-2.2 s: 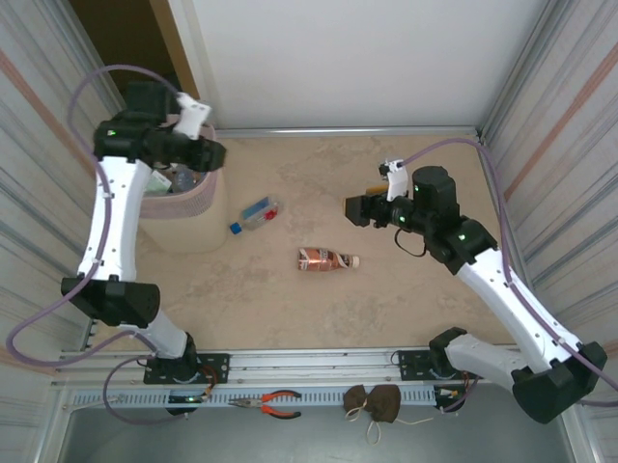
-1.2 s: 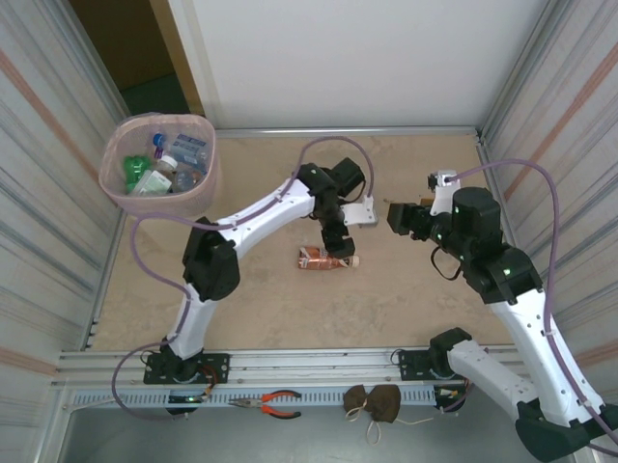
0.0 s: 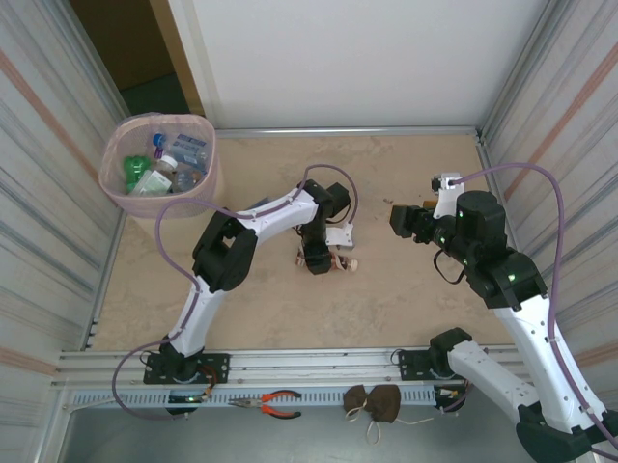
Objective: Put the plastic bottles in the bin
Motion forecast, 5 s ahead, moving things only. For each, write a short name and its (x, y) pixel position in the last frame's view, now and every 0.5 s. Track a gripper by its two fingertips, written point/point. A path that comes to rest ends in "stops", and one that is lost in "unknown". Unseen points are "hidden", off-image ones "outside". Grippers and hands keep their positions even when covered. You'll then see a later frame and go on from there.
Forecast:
brown-labelled plastic bottle: (325, 261) (329, 258) (310, 215) (258, 153) (173, 125) (142, 141) (138, 160) (138, 164) stops
robot's left gripper: (315, 252)/(319, 271) (318, 252)/(322, 269) (316, 213)/(322, 231) (260, 154)/(274, 168) (163, 135)/(182, 137) (133, 154)/(152, 151) (129, 171)/(155, 165) (121, 159)/(148, 154) (123, 165)/(142, 164) (125, 165)/(146, 164) (128, 167)/(157, 165)
robot's right gripper: (396, 206)/(424, 204) (397, 207)/(424, 204) (396, 206)/(423, 203) (393, 206)/(421, 203) (392, 202)/(419, 199) (388, 202)/(414, 199) stops

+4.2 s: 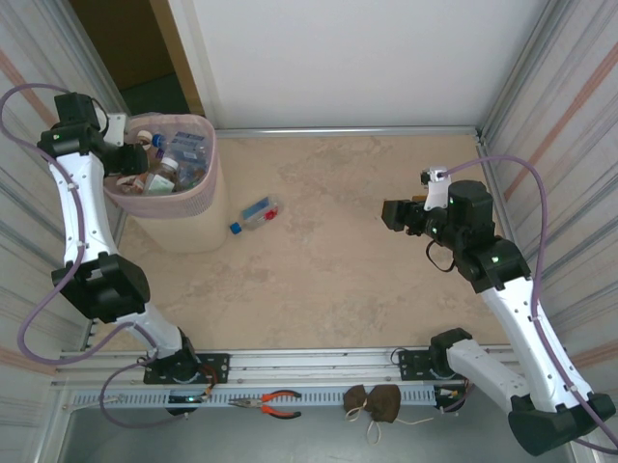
robot's left gripper: (122, 166)/(141, 165) (130, 167)/(155, 165) (125, 166)/(156, 165) (122, 176)/(147, 177) (113, 172)/(143, 172) (146, 140)/(174, 144) (233, 138)/(253, 152) (276, 173)/(291, 192) (267, 196)/(283, 217) (261, 199)/(277, 217) (267, 206)/(278, 217)

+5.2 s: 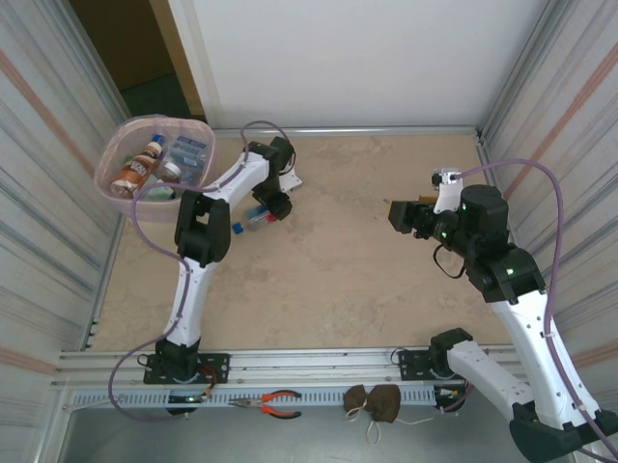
clear bottle with blue cap: (259, 216) (249, 168) (239, 120) (176, 124) (170, 147) (172, 165) (172, 170) stops
robot's left gripper: (269, 206)/(280, 216) (286, 157)/(299, 166) (235, 100)/(248, 103) (149, 107)/(161, 101) (163, 139)/(172, 130) (152, 148)/(168, 135) (160, 125)/(174, 120) (179, 144)/(191, 140) (158, 149)/(178, 145) (149, 218)/(175, 209) (160, 257)/(184, 243)
robot's right gripper: (394, 202)/(419, 200) (394, 202)/(419, 200) (393, 202)/(419, 199) (393, 201)/(418, 198) (393, 201)/(418, 198) (393, 201)/(418, 198) (392, 201)/(418, 198) (390, 201)/(415, 198) (393, 201)/(419, 198) (401, 210)/(431, 208) (414, 232)/(452, 236)

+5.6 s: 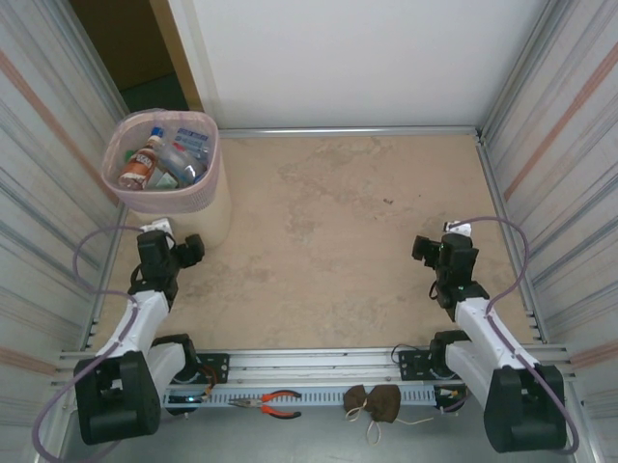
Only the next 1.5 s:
brown-labelled plastic bottle: (141, 164) (148, 154) (152, 150) (156, 145)
clear bottle with blue cap: (179, 162) (187, 149) (190, 143) (193, 136)
cream bin with pink liner: (169, 179) (175, 167) (178, 162) (180, 156)
robot's left gripper: (167, 247)/(195, 239) (181, 228)/(209, 226) (198, 221)/(226, 225) (201, 217)/(231, 223)
robot's right gripper: (425, 238)/(459, 246) (420, 223)/(452, 229) (411, 215)/(442, 218) (411, 214)/(442, 217)

